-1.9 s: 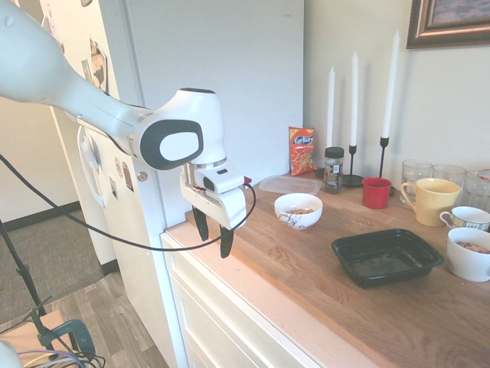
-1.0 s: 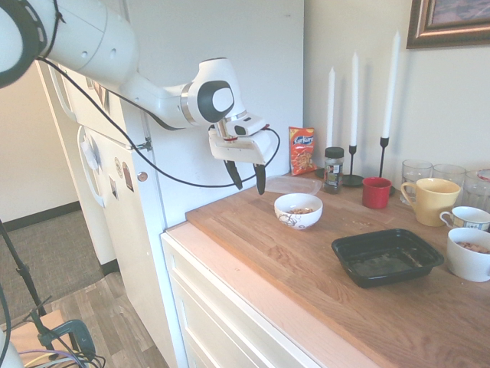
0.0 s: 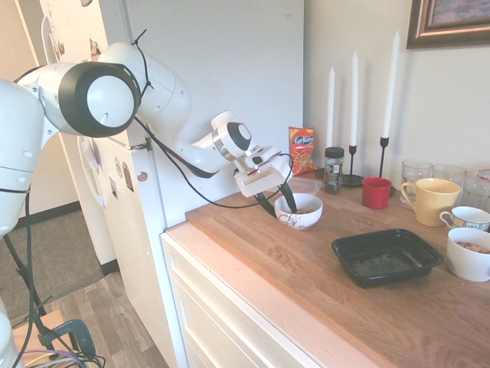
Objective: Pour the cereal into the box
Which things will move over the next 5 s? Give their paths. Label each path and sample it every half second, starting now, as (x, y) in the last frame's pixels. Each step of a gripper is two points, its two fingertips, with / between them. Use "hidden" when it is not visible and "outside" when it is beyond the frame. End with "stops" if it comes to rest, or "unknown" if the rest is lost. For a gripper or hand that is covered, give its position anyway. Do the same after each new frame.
white patterned bowl: (299, 211) (300, 212) (301, 212) (304, 215) (309, 211) (322, 182) (341, 183) (371, 195) (372, 210) (370, 219) (368, 215)
cereal: (299, 213) (301, 214) (302, 215) (304, 217) (308, 214) (321, 186) (340, 189) (367, 203) (369, 217) (369, 227) (373, 233)
robot gripper: (276, 218)/(295, 212) (278, 218)/(293, 213) (281, 218)/(292, 214) (286, 219)/(293, 216) (292, 213)/(297, 212) (302, 183)/(307, 183) (319, 179)/(323, 181) (349, 183)/(353, 186) (355, 192)/(359, 195) (360, 198)/(364, 200) (363, 192)/(366, 195)

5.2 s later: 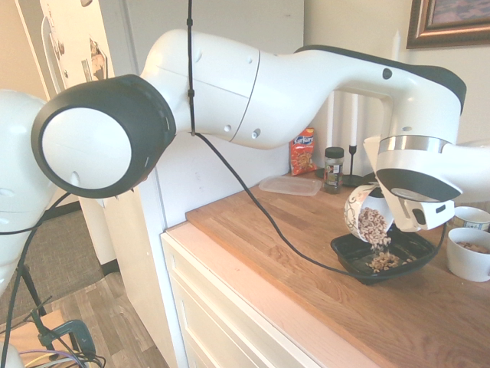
white patterned bowl: (369, 214) (366, 218) (372, 212) (378, 207) (374, 204) (359, 174) (333, 171) (318, 181) (304, 192) (299, 200) (297, 206)
cereal: (376, 238) (377, 252) (377, 256) stops
robot gripper: (365, 190)/(368, 194) (366, 195)/(370, 200) (374, 193)/(378, 198) (383, 191)/(386, 195) (376, 190)/(379, 194) (349, 155)/(352, 158) (312, 161)/(315, 163) (300, 178)/(304, 179) (288, 196)/(292, 195) (283, 204)/(288, 204) (281, 210)/(286, 210)

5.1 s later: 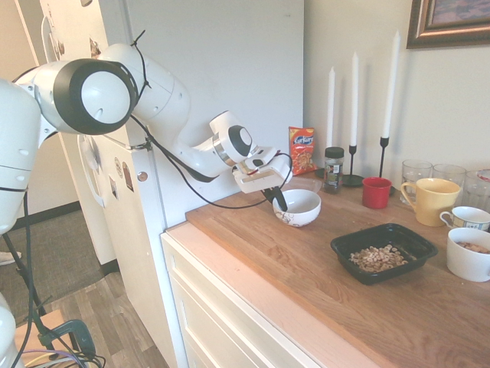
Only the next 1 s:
robot gripper: (280, 212)/(286, 211) (280, 206)/(288, 206) (280, 201)/(291, 201)

